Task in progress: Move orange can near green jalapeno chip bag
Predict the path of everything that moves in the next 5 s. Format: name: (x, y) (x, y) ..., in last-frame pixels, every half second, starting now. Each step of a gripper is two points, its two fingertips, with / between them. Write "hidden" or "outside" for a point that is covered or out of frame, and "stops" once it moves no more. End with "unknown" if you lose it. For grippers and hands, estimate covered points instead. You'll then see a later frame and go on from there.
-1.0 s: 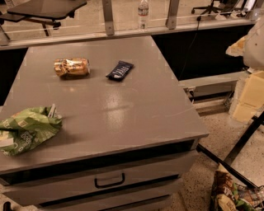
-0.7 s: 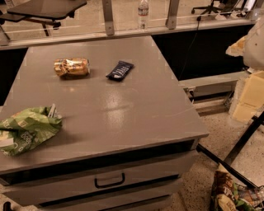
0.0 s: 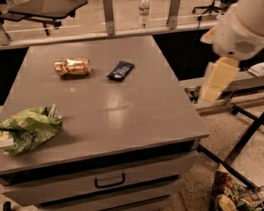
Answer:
orange can: (72, 68) (72, 68) (72, 68) (72, 68) (72, 68) (72, 68) (72, 68) (69, 67) (68, 64) (70, 73) (70, 85)
robot gripper: (203, 105)/(201, 40) (158, 82)/(159, 24) (119, 73)/(125, 16) (94, 75)/(102, 28) (84, 79)/(93, 37) (79, 81)/(86, 48) (80, 79)/(82, 62) (80, 77)/(82, 62) (81, 74)/(81, 56) (86, 82)/(83, 62) (87, 94)/(83, 72)

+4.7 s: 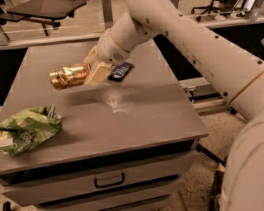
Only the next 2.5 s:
orange can: (71, 76) (69, 89) (68, 101) stops
robot gripper: (87, 85)/(84, 64) (87, 98)/(83, 77) (86, 111)/(82, 89) (90, 115)/(82, 84) (94, 119)/(81, 78) (97, 122)/(81, 74)

